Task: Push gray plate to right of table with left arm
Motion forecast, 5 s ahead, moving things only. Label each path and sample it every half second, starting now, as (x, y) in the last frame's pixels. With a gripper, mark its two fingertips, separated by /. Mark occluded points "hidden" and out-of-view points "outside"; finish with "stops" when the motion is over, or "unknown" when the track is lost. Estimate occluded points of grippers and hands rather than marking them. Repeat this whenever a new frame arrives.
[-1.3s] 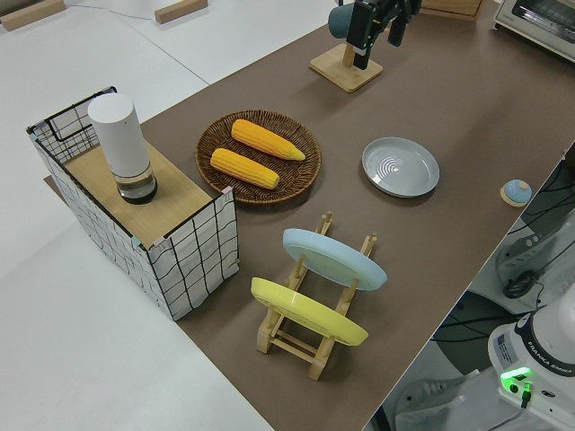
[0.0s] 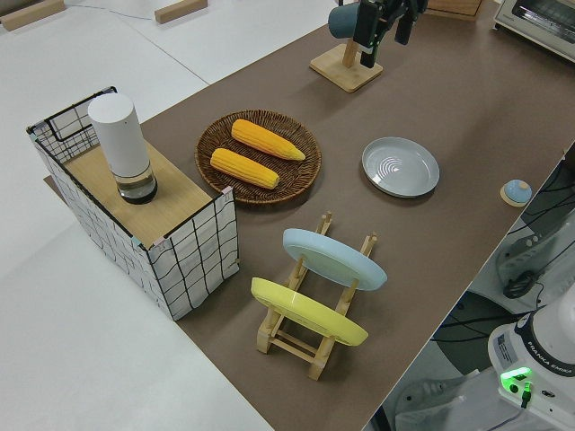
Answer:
gray plate: (401, 167) (401, 167) (401, 167) (401, 167) (401, 167) (401, 167) (403, 166) (408, 162) (421, 152) (436, 141) (452, 127)
robot gripper: (367, 66)/(401, 43) (373, 89)/(404, 67) (378, 113)/(407, 91) (380, 138)/(406, 116) (373, 166)/(397, 144) (371, 182)/(390, 164) (376, 184)/(386, 175) (385, 183)/(388, 179) (401, 173)/(404, 169) (418, 162)/(421, 158) (437, 148)/(441, 144)

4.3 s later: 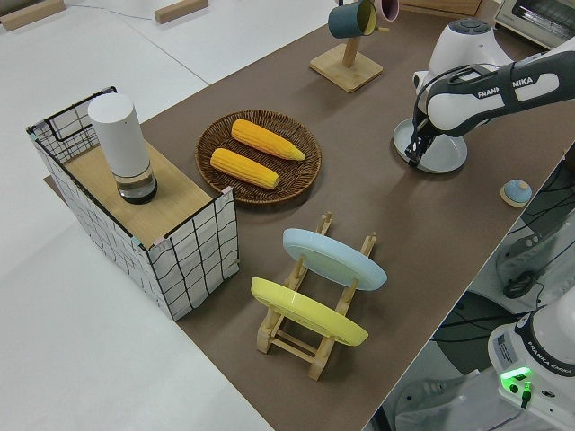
gray plate: (430, 145) (447, 131) (463, 117) (473, 108) (478, 102) (482, 98) stops
robot gripper: (411, 166)/(415, 163) (431, 152)/(434, 149) (450, 138)/(453, 135) (462, 130)/(465, 126) (467, 126)/(472, 121) (470, 123)/(477, 114) (460, 121)/(474, 103) (440, 109)/(459, 88) (419, 94)/(442, 74) (394, 84)/(422, 64) (365, 79)/(398, 59)

